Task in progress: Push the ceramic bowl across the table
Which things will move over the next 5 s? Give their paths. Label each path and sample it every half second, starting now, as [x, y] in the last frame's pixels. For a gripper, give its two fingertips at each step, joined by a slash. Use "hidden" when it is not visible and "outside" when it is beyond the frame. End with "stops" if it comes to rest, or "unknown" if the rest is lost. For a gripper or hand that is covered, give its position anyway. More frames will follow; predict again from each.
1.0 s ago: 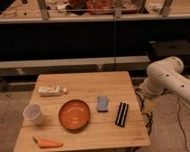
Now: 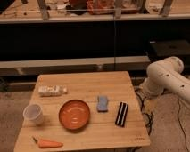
robot's right gripper: [146, 110]/[140, 89] [146, 110]/[140, 89] [141, 111]/[135, 90] [139, 112]/[133, 90] [137, 112]/[130, 91] [133, 112]/[126, 91] [130, 113]/[123, 92] [129, 114]/[121, 93] [126, 114]/[118, 94] [124, 115]/[115, 94] [122, 115]/[113, 95]

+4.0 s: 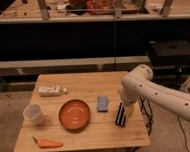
robot's right gripper: [126, 114]/[118, 94] [124, 115]/[115, 94] [122, 115]/[113, 95] [120, 116]/[111, 96] [119, 116]/[109, 96] [118, 117]/[107, 97] [116, 117]/[105, 98] [115, 118]/[104, 99] [114, 118]/[103, 100] [113, 119]/[102, 100] [112, 119]/[101, 101]

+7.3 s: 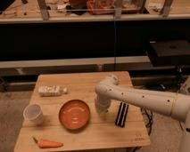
terracotta ceramic bowl: [74, 115] [74, 115] [74, 115] [74, 115] [74, 115] [74, 115] [74, 115] [75, 114] [78, 113] [81, 112] [83, 111]
robot's right gripper: [98, 113]/[97, 112] [97, 113]/[96, 112] [95, 113]/[94, 112] [89, 109]/[88, 108] [81, 108]/[80, 107] [77, 108]/[77, 107] [82, 106]/[81, 105] [84, 106]/[83, 105] [86, 106]/[85, 105] [89, 105]/[88, 104] [90, 104]/[89, 104]

